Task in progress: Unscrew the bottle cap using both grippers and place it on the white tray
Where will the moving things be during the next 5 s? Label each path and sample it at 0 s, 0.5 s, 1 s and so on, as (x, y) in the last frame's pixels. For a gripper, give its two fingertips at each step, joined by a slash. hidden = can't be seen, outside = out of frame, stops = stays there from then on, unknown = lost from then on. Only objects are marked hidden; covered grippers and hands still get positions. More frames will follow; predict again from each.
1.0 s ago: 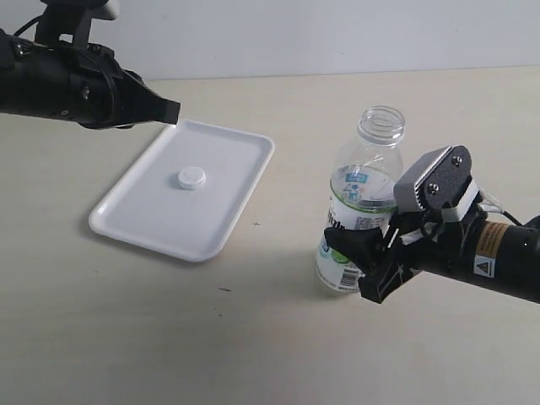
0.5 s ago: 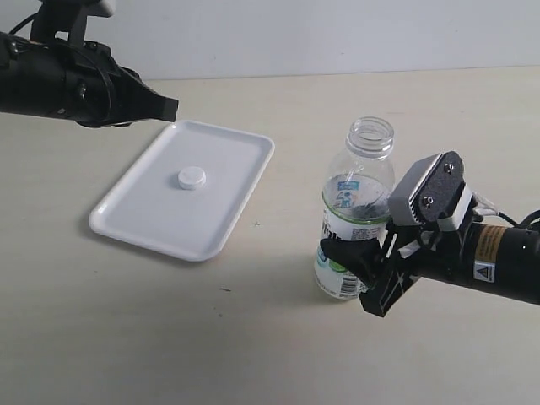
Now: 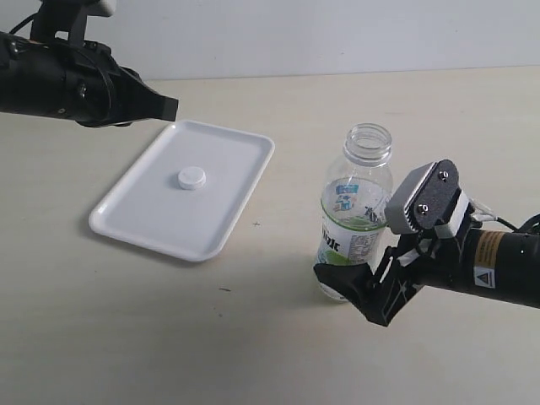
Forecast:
right gripper: (315, 271)/(359, 226) (335, 274)/(375, 234) (361, 293)/(426, 254) (373, 289)/(416, 266) (386, 286)/(405, 278) (386, 286)/(405, 278) (385, 287)/(404, 279) (384, 288)/(404, 280) (383, 289)/(403, 280) outside outside

